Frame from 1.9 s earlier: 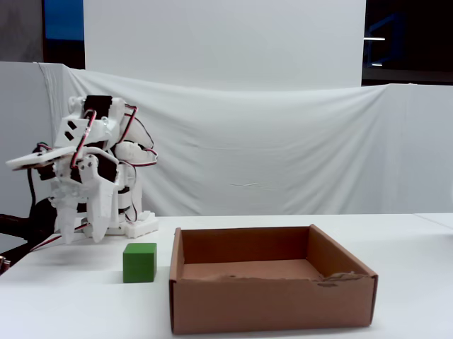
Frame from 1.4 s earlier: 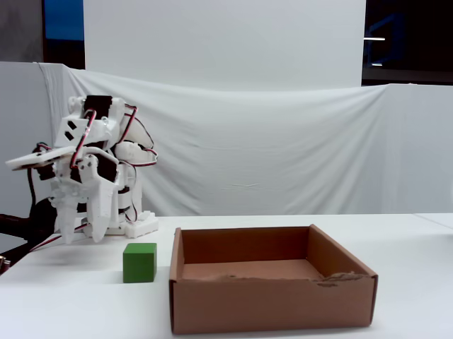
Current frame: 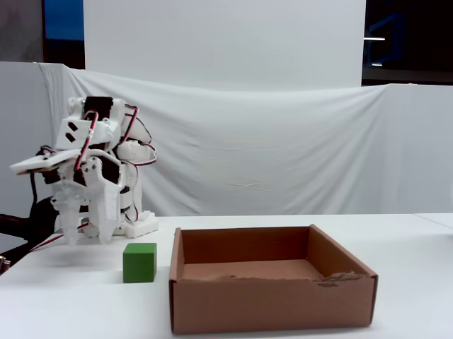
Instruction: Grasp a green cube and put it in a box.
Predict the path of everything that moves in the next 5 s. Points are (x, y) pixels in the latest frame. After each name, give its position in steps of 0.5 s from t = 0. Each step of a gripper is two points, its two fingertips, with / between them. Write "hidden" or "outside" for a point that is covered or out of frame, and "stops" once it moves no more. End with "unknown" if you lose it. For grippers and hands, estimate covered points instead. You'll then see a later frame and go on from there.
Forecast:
white robot gripper: (72, 245)/(105, 244) (77, 237)/(115, 234) (94, 229)/(136, 225) (102, 240)/(146, 236) (108, 236)/(151, 231) (113, 233)/(151, 230) (118, 236)/(149, 232) (123, 241)/(146, 237) (129, 243)/(148, 237) (134, 243)/(153, 234) (133, 253)/(152, 240)

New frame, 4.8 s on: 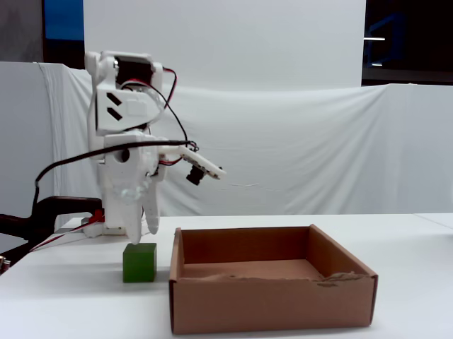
green cube: (140, 263) (140, 263) (140, 263) (140, 263) (140, 263) (139, 264) (139, 264) (139, 265) (138, 265) (140, 238) (151, 204)
white robot gripper: (135, 244)/(154, 234) (130, 266)/(149, 250) (131, 270)/(149, 252) (132, 269)/(149, 252) (131, 268)/(147, 252) (132, 263)/(147, 251) (132, 266)/(147, 254) (132, 270)/(146, 257) (132, 270)/(146, 258) (137, 241)/(149, 230) (148, 205)/(160, 196)

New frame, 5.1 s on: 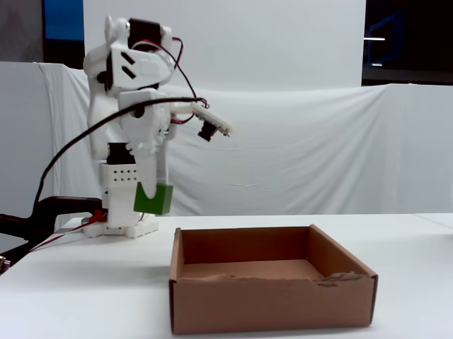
green cube: (154, 198) (172, 187) (191, 191) (205, 206) (216, 220) (220, 239) (224, 255) (225, 261) stops
white robot gripper: (151, 198)/(163, 189) (168, 186)/(179, 177) (183, 191)/(201, 181) (196, 206)/(215, 194) (207, 220)/(226, 207) (212, 242)/(231, 227) (216, 257)/(234, 241) (218, 264)/(235, 247) (209, 256)/(230, 245) (162, 250)/(187, 243) (106, 246)/(135, 242)

